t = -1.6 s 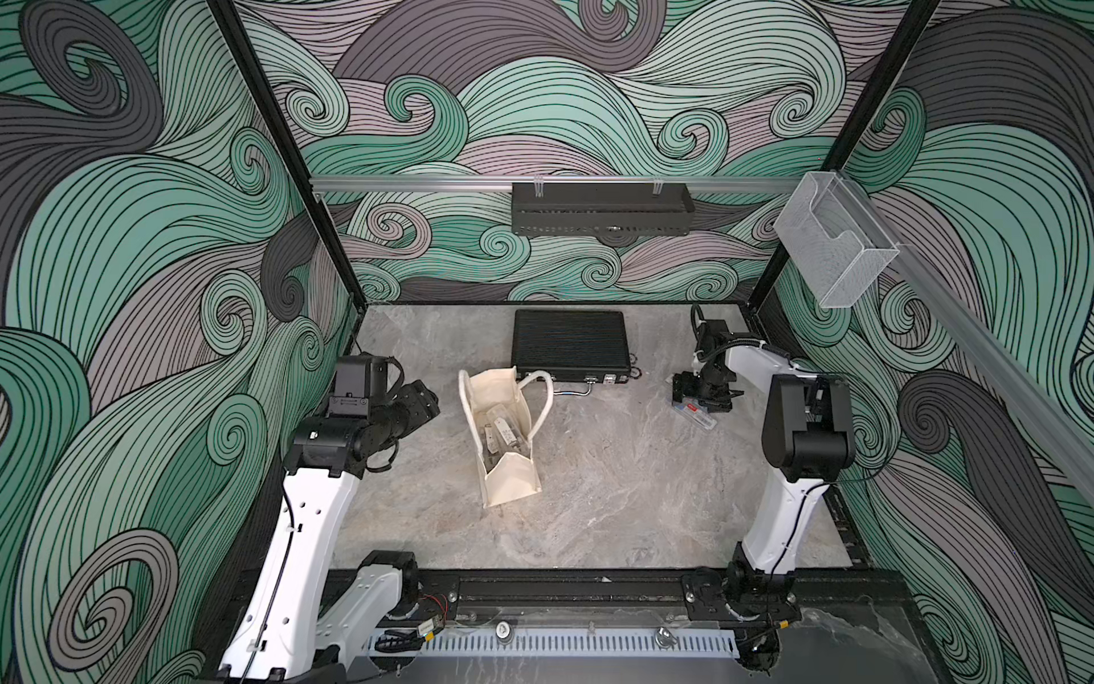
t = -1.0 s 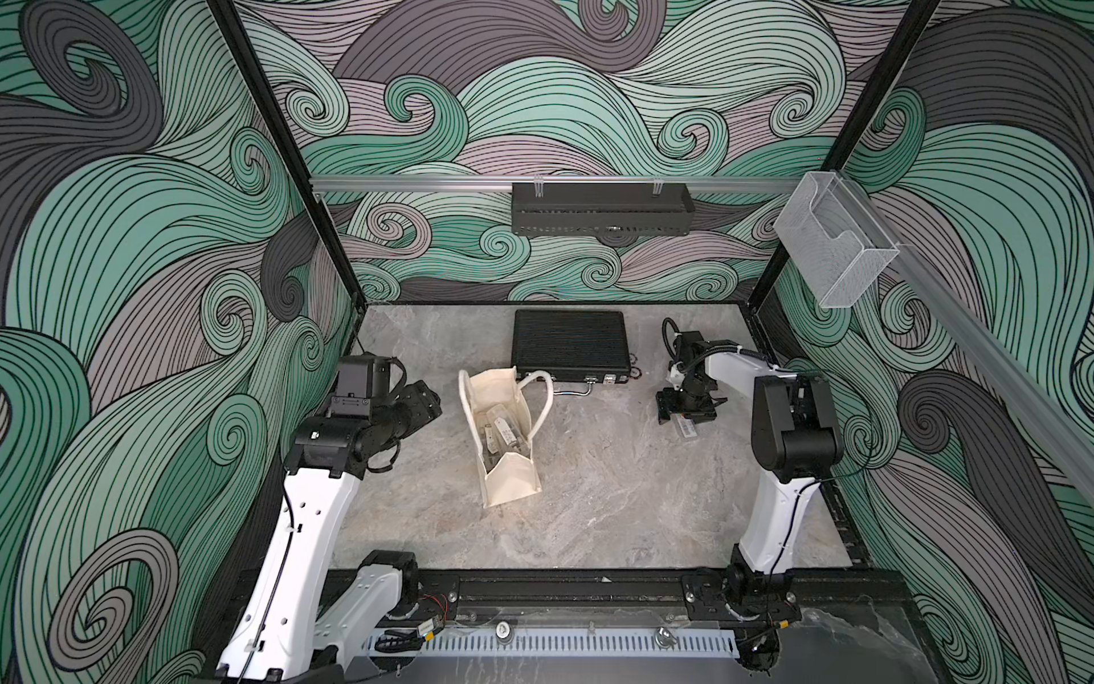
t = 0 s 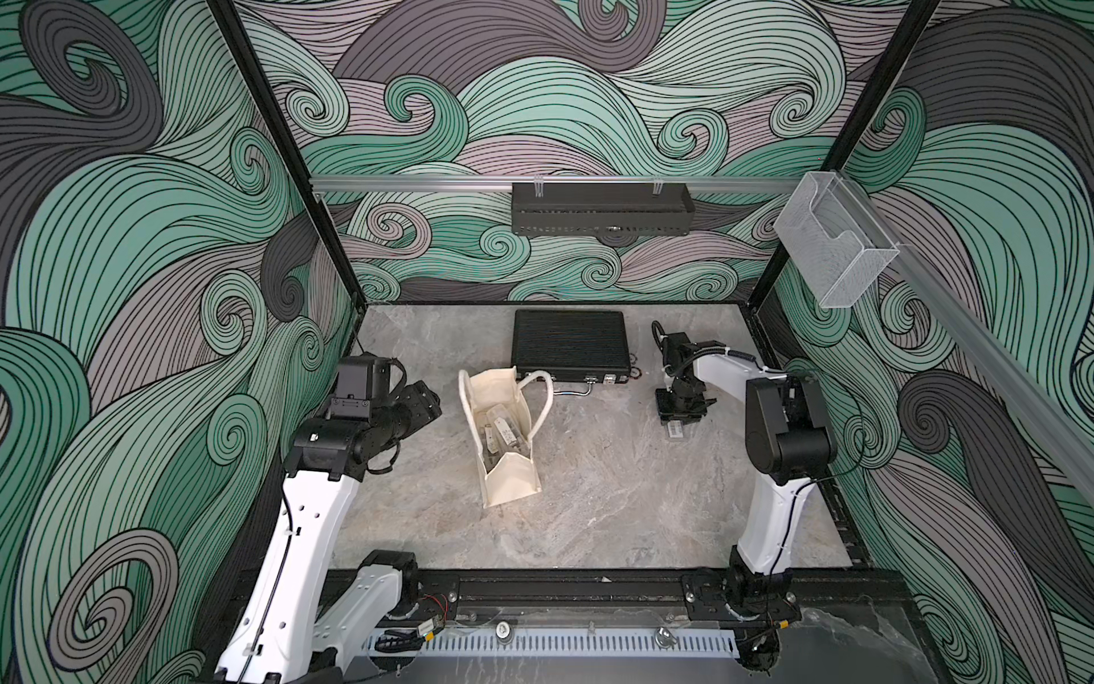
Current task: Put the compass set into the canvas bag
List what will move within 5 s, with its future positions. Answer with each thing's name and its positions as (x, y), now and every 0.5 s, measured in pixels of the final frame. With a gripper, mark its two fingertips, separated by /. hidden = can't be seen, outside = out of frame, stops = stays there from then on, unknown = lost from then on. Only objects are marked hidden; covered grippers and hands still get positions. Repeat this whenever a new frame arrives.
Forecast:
clear compass case with white label: (673, 421) (666, 386) (655, 349) (561, 345) (510, 387) (504, 416) (507, 433) stops
robot's right gripper: (663, 423)/(680, 423) (659, 415)/(676, 415) (644, 359)/(663, 357) (552, 358)/(571, 349) (510, 401)/(527, 389) (497, 424)/(514, 414) (500, 436)/(517, 426) (490, 428)/(521, 411) (542, 389)/(579, 366) (651, 387)/(697, 382) (666, 388)/(706, 390)

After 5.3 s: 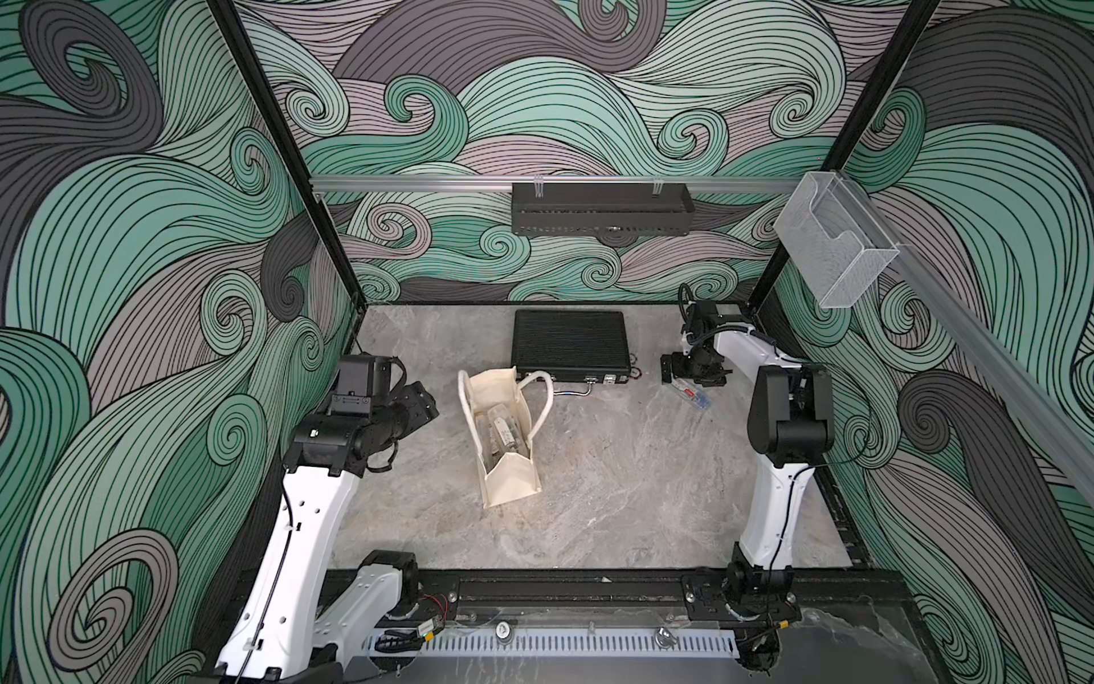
clear compass case with red and blue parts: (691, 393) (687, 397) (682, 400) (680, 402) (677, 402) (681, 379) (663, 353) (594, 360) (529, 386) (505, 415) (495, 435)
robot's left gripper: (401, 420)/(432, 400) (401, 419)/(432, 398) (402, 418)/(433, 398) (402, 415)/(433, 395) (401, 414)/(433, 394) (402, 414)/(433, 393) (388, 412)/(423, 394) (382, 413)/(418, 394) (379, 417)/(415, 398) stops
robot's right gripper: (664, 382)/(701, 384) (662, 389)/(697, 392) (663, 402)/(693, 406) (665, 403)/(690, 405) (668, 400)/(685, 401) (670, 399)/(686, 400) (655, 354)/(673, 355) (592, 371)/(611, 367) (509, 396)/(527, 387) (496, 420)/(514, 411) (491, 429)/(517, 417)

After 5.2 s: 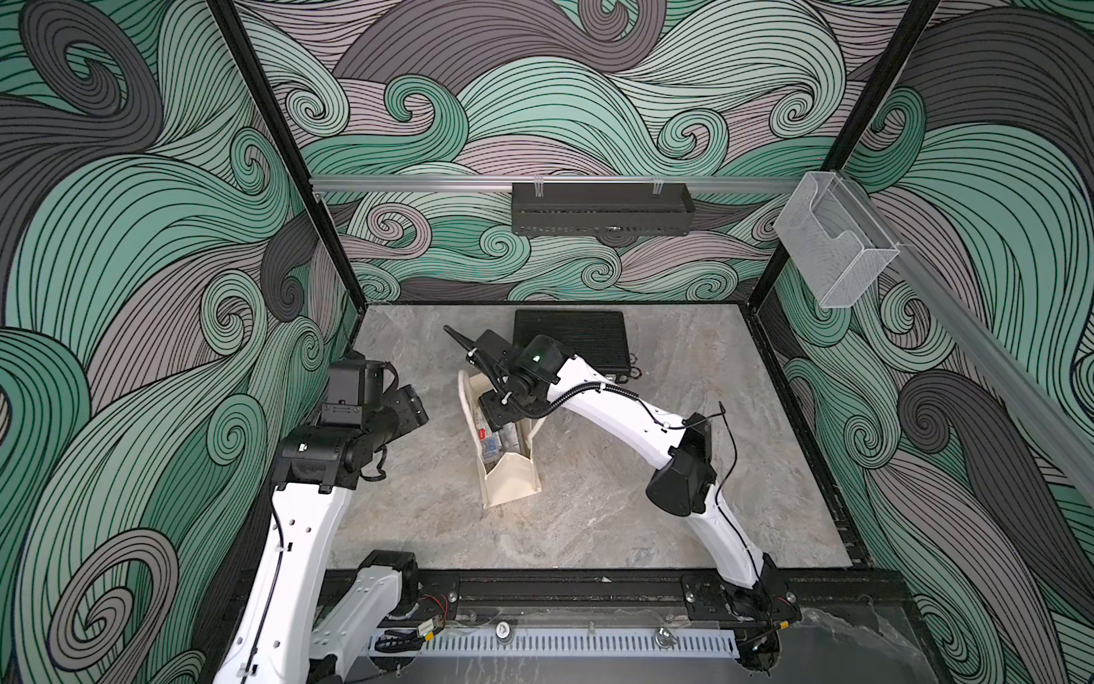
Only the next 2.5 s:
robot's left gripper: (382, 420)/(418, 401) (379, 412)/(415, 394) (371, 422)/(416, 408) (390, 418)/(432, 409) (396, 403)/(437, 397) (393, 398)/(433, 391)
robot's right gripper: (491, 420)/(519, 408) (504, 374)/(536, 356) (677, 381)/(726, 380) (691, 399)/(733, 404) (679, 393)/(719, 394) (678, 392)/(718, 393)

